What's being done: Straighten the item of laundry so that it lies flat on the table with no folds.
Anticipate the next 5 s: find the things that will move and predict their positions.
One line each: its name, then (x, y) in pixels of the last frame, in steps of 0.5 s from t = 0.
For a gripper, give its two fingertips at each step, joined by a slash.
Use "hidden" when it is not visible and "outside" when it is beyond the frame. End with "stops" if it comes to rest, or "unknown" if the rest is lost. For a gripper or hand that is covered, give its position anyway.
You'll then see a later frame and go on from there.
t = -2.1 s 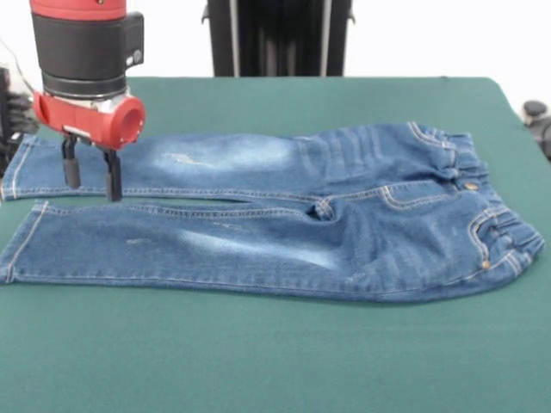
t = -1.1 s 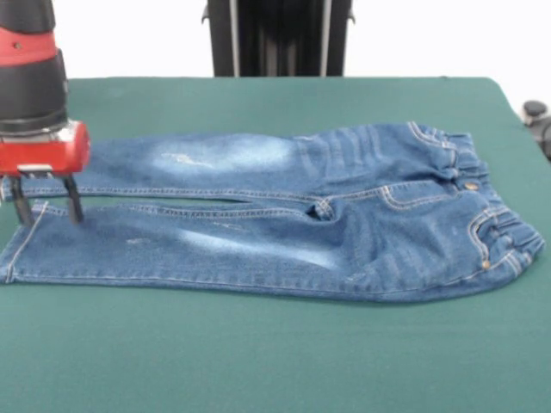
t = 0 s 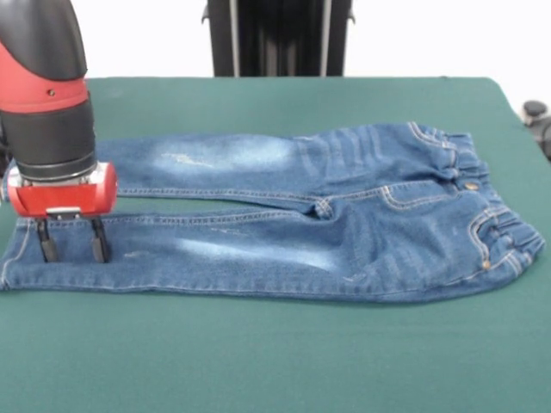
robot gripper: (52, 261)/(101, 261) (51, 266)/(102, 265) (49, 267)/(101, 265) (45, 261)/(95, 260) (40, 251)/(88, 252) (38, 247)/(88, 248) (32, 230)/(83, 234) (23, 210)/(75, 216) (15, 216)/(66, 223) (6, 224)/(56, 231) (4, 226)/(53, 234)

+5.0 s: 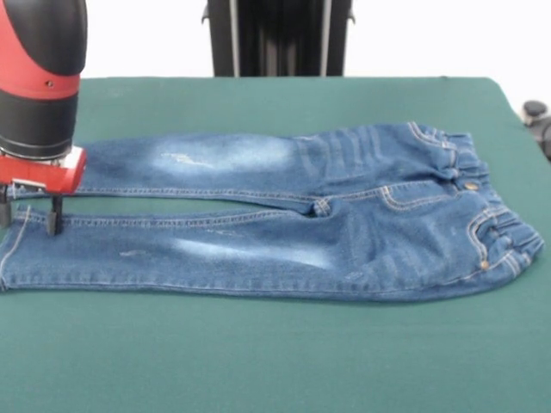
blue jeans: (275, 217) (274, 218) (274, 218) (274, 218) (274, 218) (272, 218) (267, 219) stops
robot gripper: (4, 226)/(53, 234) (25, 236)/(43, 239) (28, 237)/(42, 239) (27, 237)/(42, 240) (25, 237)/(41, 240) (19, 241)/(35, 244) (6, 250)/(21, 252) (2, 252)/(17, 256) (1, 253)/(17, 256) stops

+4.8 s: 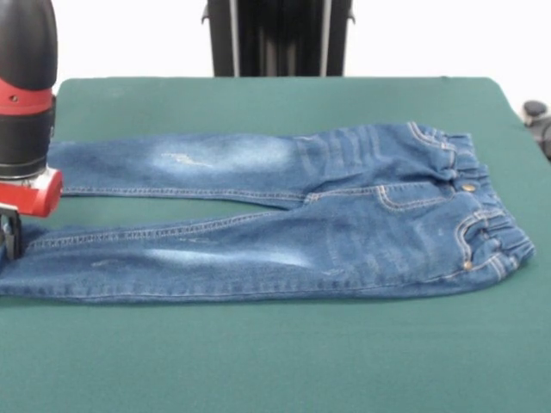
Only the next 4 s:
robot gripper: (0, 256)/(13, 259) (0, 250)/(15, 258) (0, 251)/(13, 259) (0, 253)/(11, 261) (0, 243)/(2, 252) (0, 234)/(0, 243) (0, 235)/(4, 243) (8, 254)/(35, 261) (38, 263)/(96, 269)

